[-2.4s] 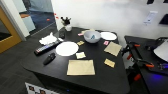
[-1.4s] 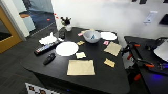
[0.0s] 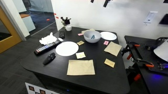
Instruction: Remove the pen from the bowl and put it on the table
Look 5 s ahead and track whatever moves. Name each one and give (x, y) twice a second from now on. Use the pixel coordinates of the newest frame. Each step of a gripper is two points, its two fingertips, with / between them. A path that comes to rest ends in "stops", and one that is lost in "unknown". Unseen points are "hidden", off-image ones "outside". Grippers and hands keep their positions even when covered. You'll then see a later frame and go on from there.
gripper: (104, 7)/(92, 2) (104, 8)/(92, 4) (104, 9)/(92, 5) (105, 16)/(93, 13) (104, 23)/(93, 20) (102, 27)/(92, 25) (97, 29)/(88, 27) (96, 32)/(87, 29) (96, 32)/(87, 30) (96, 34)/(88, 32) (97, 37)/(88, 35)

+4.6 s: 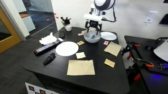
blue pen: (92, 38) (92, 38) (92, 38) (92, 38) (91, 37) (92, 33) (95, 29) (97, 24) (101, 30) (106, 41) (110, 50)
gripper: (97, 35)/(88, 32) (97, 38)/(88, 36) (96, 39)/(88, 38) (93, 40)/(89, 39) (91, 40)/(90, 40) (91, 36)/(90, 36) (92, 27)/(92, 27) (95, 24)/(94, 23) (99, 31)/(98, 31) (104, 43)/(103, 43) (109, 53)/(108, 53)

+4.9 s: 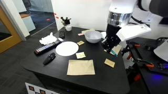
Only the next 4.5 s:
blue pen: (110, 50) (111, 52) (112, 55) (110, 58) (109, 63) (108, 65) (106, 69) stops
gripper: (108, 52)/(107, 52) (111, 56)/(110, 56) (111, 58)/(110, 58) (109, 61)/(108, 62) (108, 65)/(107, 66) (107, 67)/(106, 68) (109, 64)/(103, 68) (113, 54)/(105, 60) (122, 41)/(113, 47) (131, 27)/(121, 31)

